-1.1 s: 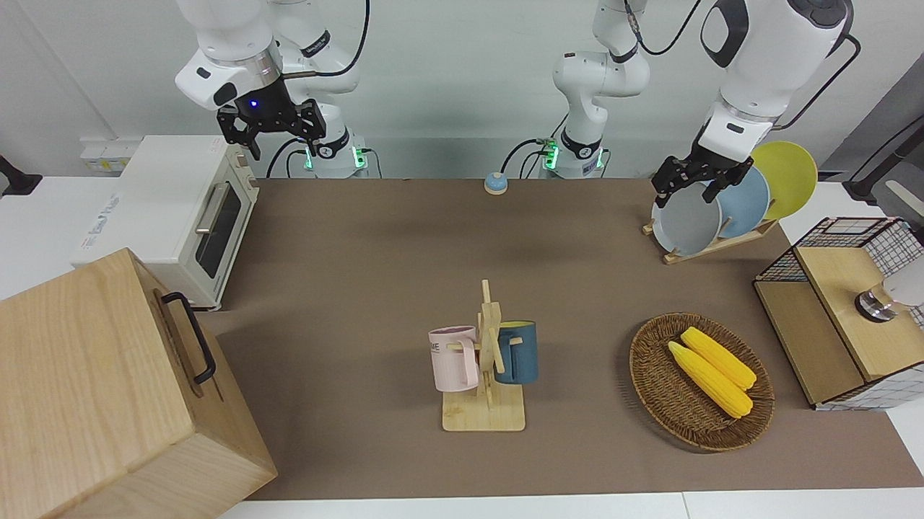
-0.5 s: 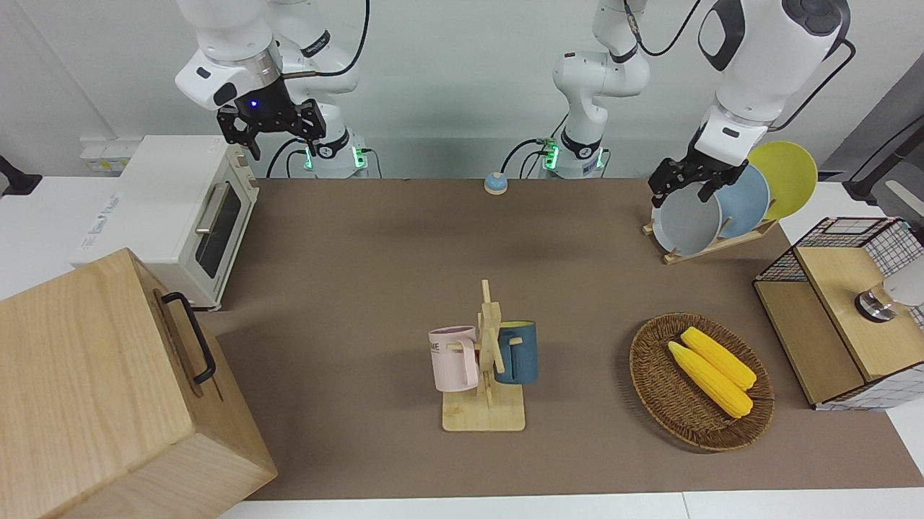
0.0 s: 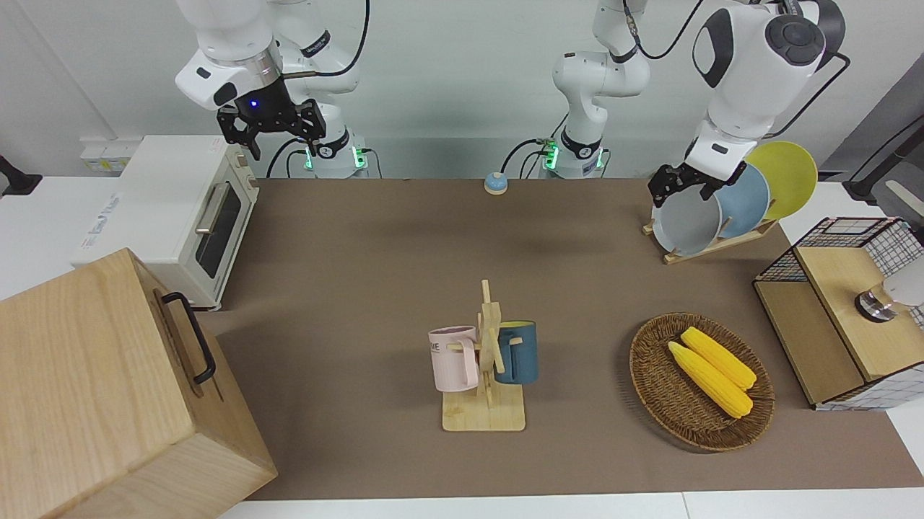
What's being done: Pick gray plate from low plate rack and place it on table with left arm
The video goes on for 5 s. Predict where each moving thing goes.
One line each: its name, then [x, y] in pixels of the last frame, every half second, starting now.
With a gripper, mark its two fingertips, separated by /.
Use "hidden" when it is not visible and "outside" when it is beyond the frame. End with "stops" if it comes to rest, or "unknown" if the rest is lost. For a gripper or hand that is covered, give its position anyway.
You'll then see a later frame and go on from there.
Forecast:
gray plate: [686, 221] [686, 221] [686, 221] [686, 221] [686, 221] [689, 216] [694, 208] [687, 203] [640, 214] [598, 225] [576, 231]
right gripper: [658, 206]/[705, 199] [677, 202]/[719, 198] [686, 202]/[725, 200] [687, 204]/[717, 204] [689, 206]/[709, 208] [694, 202]/[705, 203] [698, 194]/[709, 195] [691, 188]/[702, 190] [654, 200]/[662, 203] [618, 211]/[624, 216] [598, 218]/[602, 224]

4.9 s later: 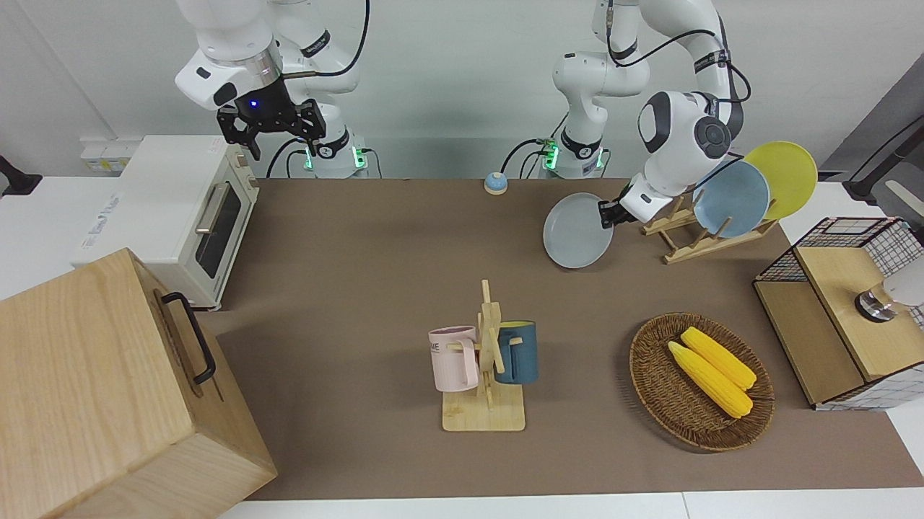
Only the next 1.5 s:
right gripper: [599, 218]/[603, 223] [595, 219]/[599, 226] [615, 215]/[636, 219] [637, 211]/[675, 211]

